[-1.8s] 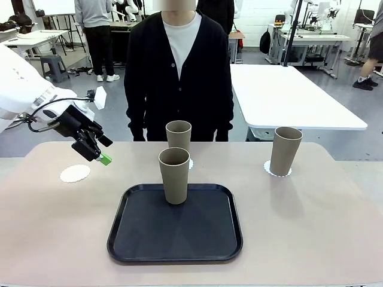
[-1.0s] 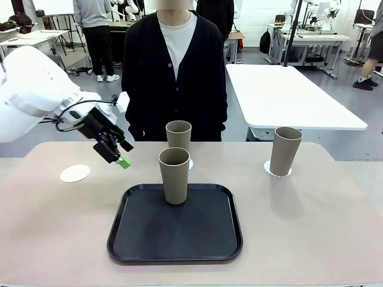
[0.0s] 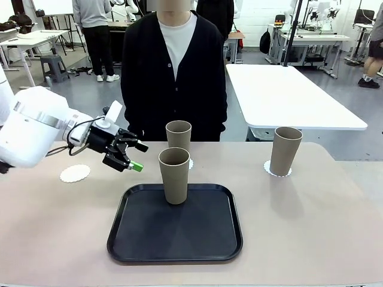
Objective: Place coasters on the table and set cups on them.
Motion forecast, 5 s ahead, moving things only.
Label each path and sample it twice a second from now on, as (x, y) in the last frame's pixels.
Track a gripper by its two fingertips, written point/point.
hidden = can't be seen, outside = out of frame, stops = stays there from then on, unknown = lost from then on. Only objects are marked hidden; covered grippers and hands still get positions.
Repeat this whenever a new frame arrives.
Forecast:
robot's left gripper: (141, 168)/(147, 149) (145, 177)/(150, 160) (144, 177)/(149, 161) (149, 174)/(154, 157) (151, 179)/(156, 160) (159, 179)/(162, 161) (164, 183)/(167, 166) (167, 188)/(172, 171) (172, 190)/(176, 172) (179, 190)/(182, 178) (178, 192)/(182, 177)

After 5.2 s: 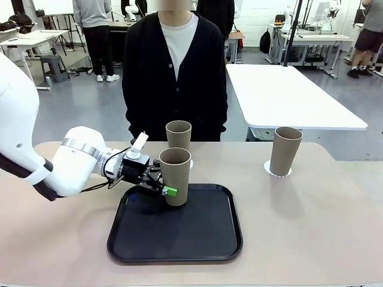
tall brown cup: (175, 176) (147, 143) (121, 120) (110, 118) (51, 103) (50, 111) (49, 111) (54, 126) (59, 137) (64, 146) (67, 150)
robot's left gripper: (176, 192)/(181, 177) (148, 162)/(156, 146) (125, 138)/(134, 124) (119, 137)/(128, 123) (58, 120)/(65, 109) (55, 125)/(62, 116) (55, 126)/(61, 116) (57, 139)/(65, 128) (61, 152)/(68, 141) (66, 161)/(73, 149) (69, 164)/(75, 153)

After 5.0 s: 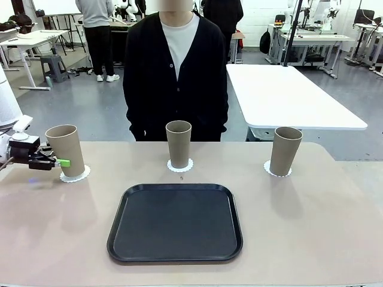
robot's left gripper: (69, 164)/(75, 153) (69, 167)/(76, 156) (67, 169)/(76, 156) (65, 170)/(74, 157) (62, 172)/(72, 158) (53, 175)/(64, 161) (31, 166)/(39, 150) (3, 145)/(5, 125) (2, 163)/(5, 143) (12, 163)/(15, 147) (12, 161)/(16, 144)

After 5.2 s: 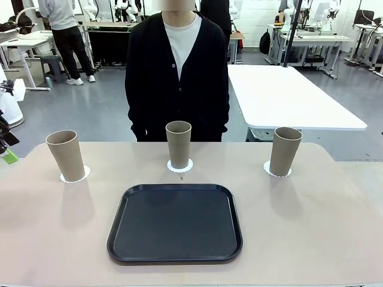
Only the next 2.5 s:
robot's left gripper: (13, 161)/(16, 144) (34, 163)/(16, 160) (10, 139)/(13, 154) outside outside outside

